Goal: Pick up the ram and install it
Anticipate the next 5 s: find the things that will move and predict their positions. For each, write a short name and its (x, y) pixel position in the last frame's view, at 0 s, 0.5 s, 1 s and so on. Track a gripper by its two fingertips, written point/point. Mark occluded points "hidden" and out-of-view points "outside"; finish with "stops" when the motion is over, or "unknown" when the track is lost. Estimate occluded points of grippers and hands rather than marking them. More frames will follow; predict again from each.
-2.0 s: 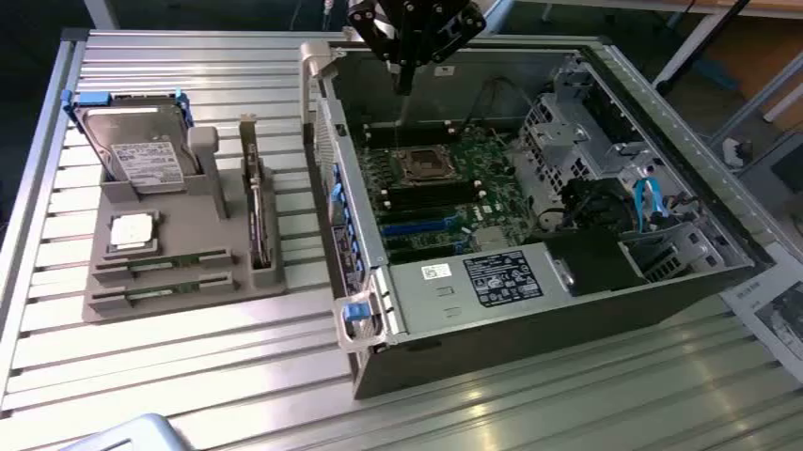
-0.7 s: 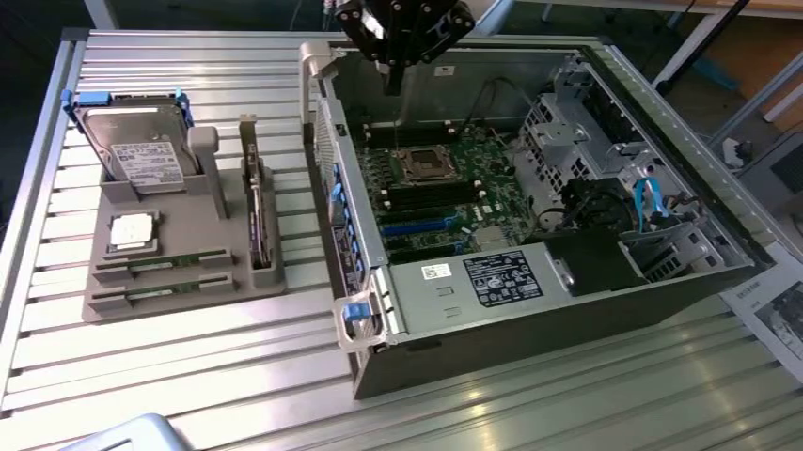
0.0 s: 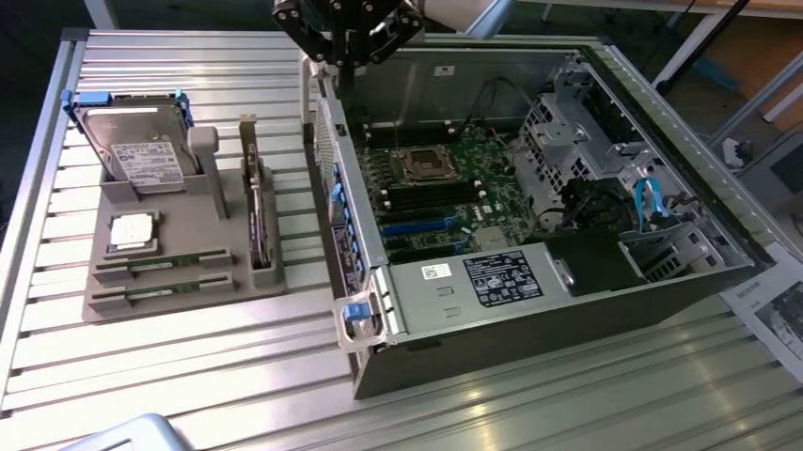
black two-finger robot gripper: (341, 96)/(350, 96) (305, 98)/(314, 98) (271, 100)/(280, 100) (238, 101)/(248, 101) (212, 103)/(222, 103) (187, 105)/(197, 105) (161, 106)/(171, 106) (153, 106)/(164, 106) (148, 108)/(159, 108) (148, 110)/(158, 110) (147, 115)/(158, 115)

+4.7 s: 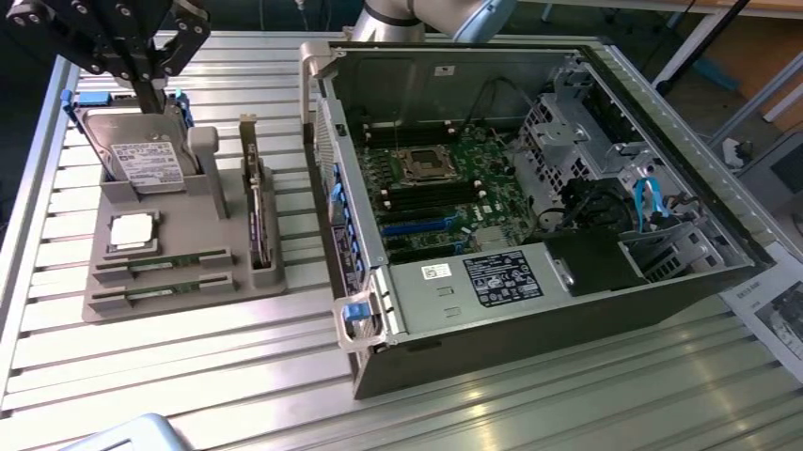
black two-finger robot gripper: (148, 111)/(158, 111) (147, 117)/(158, 117) (146, 122)/(157, 122) (146, 125)/(157, 125) (146, 125)/(157, 125) (143, 129)/(154, 129) (141, 133)/(152, 133) (140, 137)/(151, 137) stops

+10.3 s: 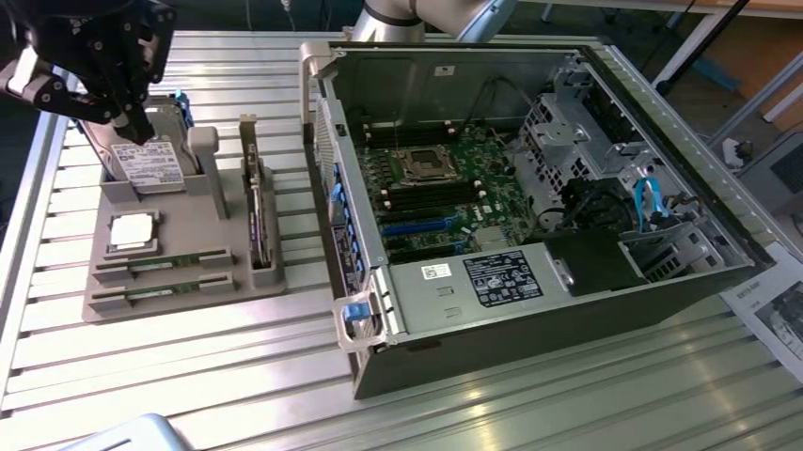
black two-finger robot gripper: (141, 143)/(148, 137) (139, 143)/(146, 137) (138, 143)/(143, 137) (136, 143)/(141, 137) (135, 143)/(139, 137) (134, 143)/(138, 137) (134, 143)/(137, 137) (133, 144)/(136, 137) (133, 144)/(136, 138) (133, 147)/(135, 141) (132, 153)/(134, 147)

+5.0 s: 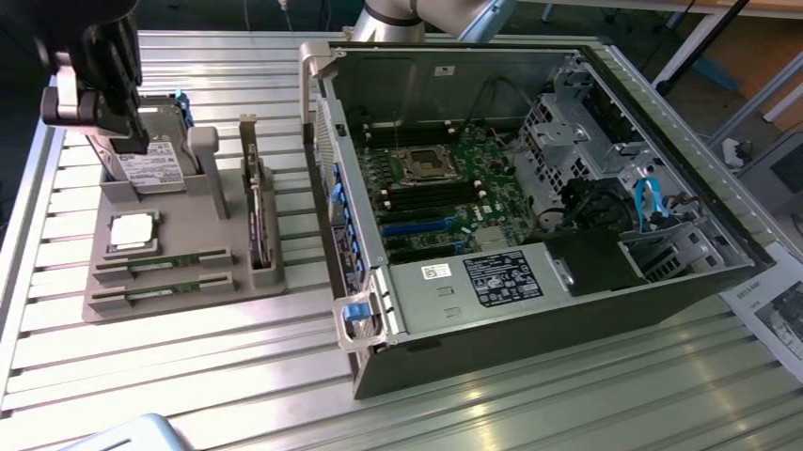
black two-finger robot gripper: (132, 153)/(134, 147) (132, 153)/(134, 147) (132, 154)/(134, 147) (131, 155)/(134, 149) (131, 157)/(133, 151) (131, 159)/(133, 152) (130, 162)/(133, 156) (130, 166)/(133, 159) (130, 170)/(133, 163) (133, 174)/(135, 168) (135, 177)/(137, 171)

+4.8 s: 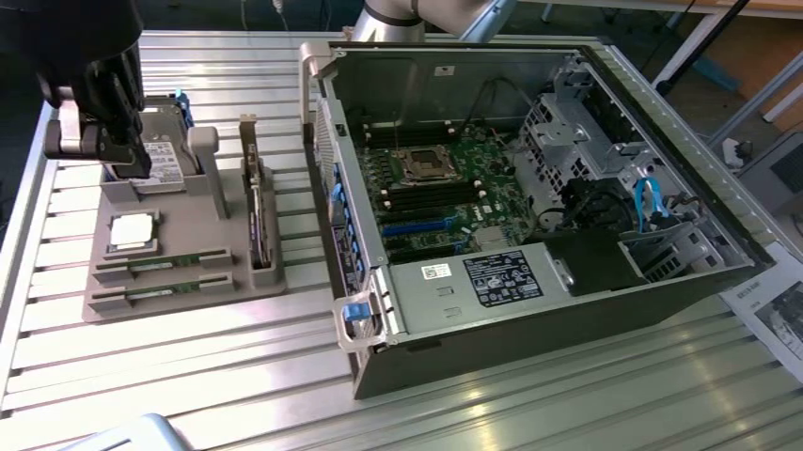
black two-finger robot gripper: (134, 177)/(137, 170) (135, 178)/(138, 172) (136, 181)/(139, 175) (139, 187)/(141, 181) (141, 192)/(144, 186) (144, 198)/(146, 192) (146, 205)/(149, 199) (149, 212)/(152, 205) (152, 218)/(154, 212) (155, 224)/(156, 218) (157, 231)/(158, 224)

